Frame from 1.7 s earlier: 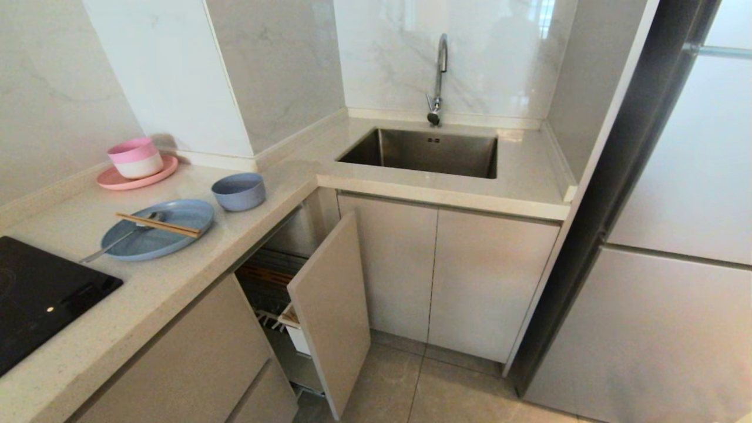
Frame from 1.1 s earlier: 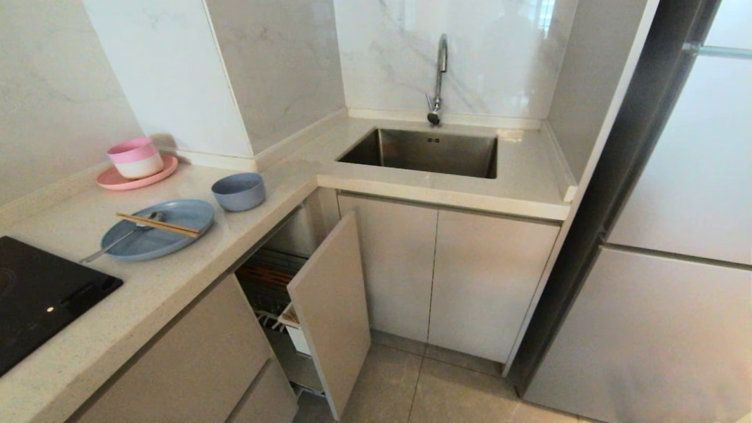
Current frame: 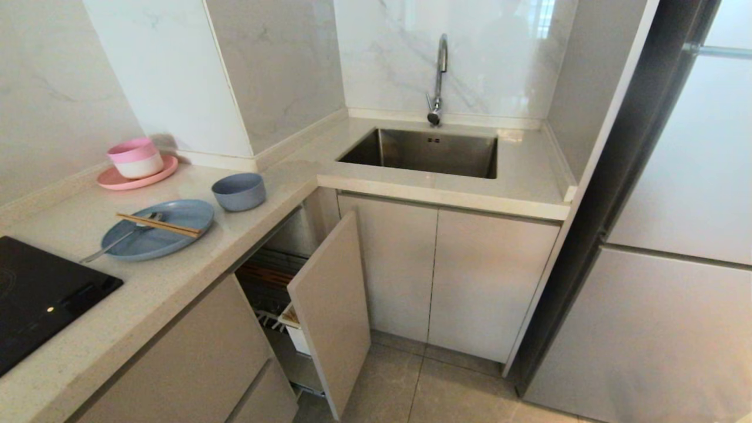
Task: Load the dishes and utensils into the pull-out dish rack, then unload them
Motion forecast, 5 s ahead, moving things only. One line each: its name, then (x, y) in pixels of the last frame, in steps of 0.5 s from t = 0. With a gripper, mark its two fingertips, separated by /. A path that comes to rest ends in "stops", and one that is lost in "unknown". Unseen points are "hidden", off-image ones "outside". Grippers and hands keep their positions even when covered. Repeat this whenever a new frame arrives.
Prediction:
robot's left gripper: outside outside (123, 121)/(125, 121) (264, 213)/(265, 213) (290, 242)/(291, 242) (297, 248)/(301, 248) (292, 246)/(320, 250) (298, 256)/(333, 261) (307, 259)/(345, 264) (319, 261)/(359, 267) (340, 265)/(381, 271)

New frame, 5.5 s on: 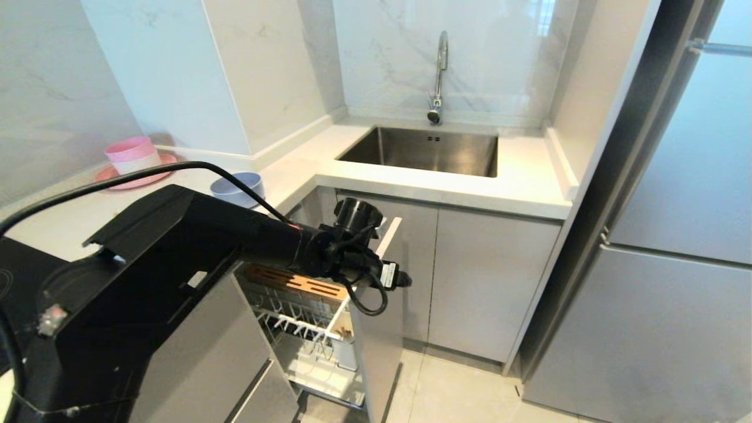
pull-out dish rack drawer: (334, 322) (345, 326) (356, 330) stops
robot's left gripper: (368, 272)/(410, 281) (396, 278)/(440, 290) (416, 283)/(462, 298) (422, 284)/(469, 301) (401, 271)/(448, 288) (390, 233)/(443, 246) (343, 138)/(380, 141) (149, 15)/(151, 15) outside outside outside

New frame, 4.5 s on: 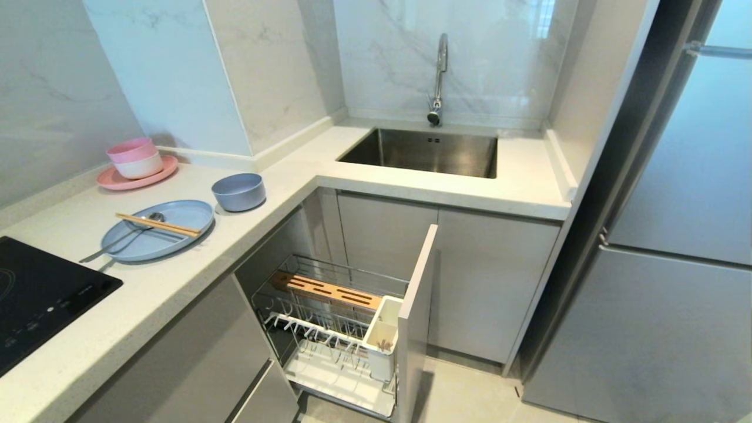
pull-out dish rack drawer: (357, 330) (357, 330) (357, 330) (357, 330) (357, 330) (356, 326) (354, 313) (349, 295) (345, 277) (342, 259) (336, 242)
blue bowl: (239, 192) (239, 192) (239, 192) (239, 192) (239, 192) (235, 187) (219, 171) (194, 150) (157, 125) (115, 98) (60, 69)

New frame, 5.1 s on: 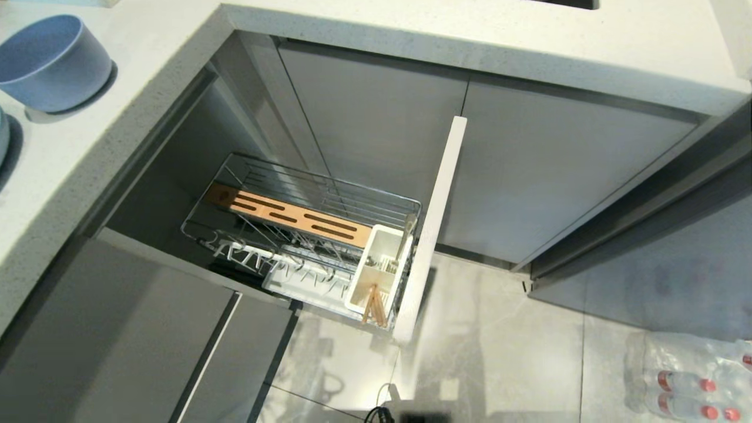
pull-out dish rack drawer: (335, 240) (328, 228) (324, 221) stops
blue bowl: (52, 65) (16, 29) (0, 12) (0, 12) (0, 12) hidden hidden hidden hidden hidden hidden

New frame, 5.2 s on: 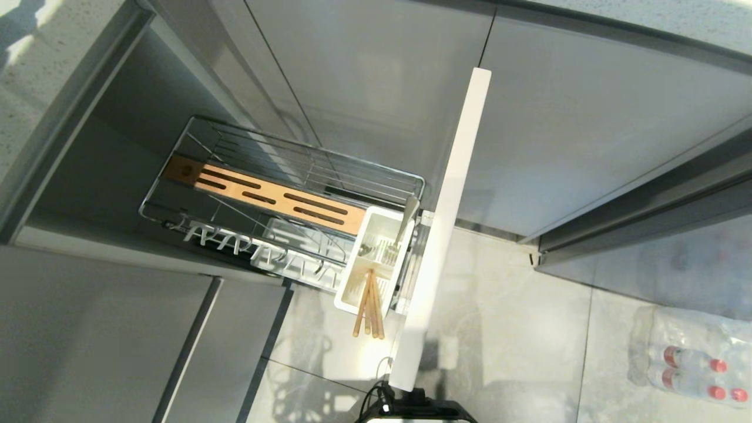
blue bowl: hidden hidden hidden hidden hidden hidden hidden hidden hidden (225, 30) (259, 71)
robot's left gripper: outside outside outside outside outside outside outside outside outside outside (250, 7)/(250, 3)

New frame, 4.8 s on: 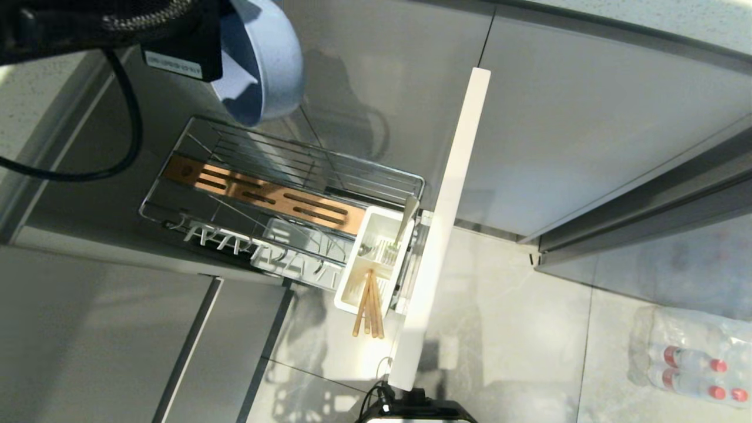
blue bowl: (254, 60) (268, 88) (282, 115) (293, 139) (300, 156) (298, 157) (299, 158) (302, 161) (305, 163) (309, 167) (304, 162)
robot's left gripper: outside (264, 37)/(265, 33) (275, 74)/(275, 71) (275, 91)/(275, 87) (288, 115)/(288, 113) (288, 125)/(288, 123) (278, 113)/(277, 111) (285, 126)/(284, 123) (289, 134)/(288, 132) (291, 147)/(291, 145) (283, 137)/(282, 135)

